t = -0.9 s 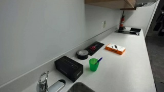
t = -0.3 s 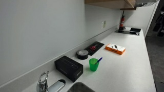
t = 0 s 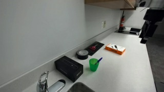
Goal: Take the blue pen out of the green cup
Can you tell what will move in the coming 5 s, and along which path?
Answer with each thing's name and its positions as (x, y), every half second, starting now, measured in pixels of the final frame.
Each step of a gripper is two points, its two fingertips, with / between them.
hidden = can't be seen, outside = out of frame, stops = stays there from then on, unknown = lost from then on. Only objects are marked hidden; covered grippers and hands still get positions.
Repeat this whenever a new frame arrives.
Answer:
blue pen: (98, 62) (98, 62) (98, 62) (98, 62) (98, 62) (97, 62) (97, 62) (96, 59) (95, 53) (103, 60) (105, 69)
green plastic cup: (94, 65) (94, 65) (94, 65) (94, 65) (94, 65) (94, 65) (94, 63) (94, 62) (93, 62) stops
gripper: (141, 38)/(143, 43) (121, 50)/(119, 57) (119, 50)/(116, 56) (114, 54)/(112, 60) (108, 56)/(104, 62) (103, 57)/(99, 63) (100, 59)/(99, 61) (99, 57)/(98, 58) (99, 48)/(98, 49) (108, 55)/(108, 56) (110, 66)/(110, 67)

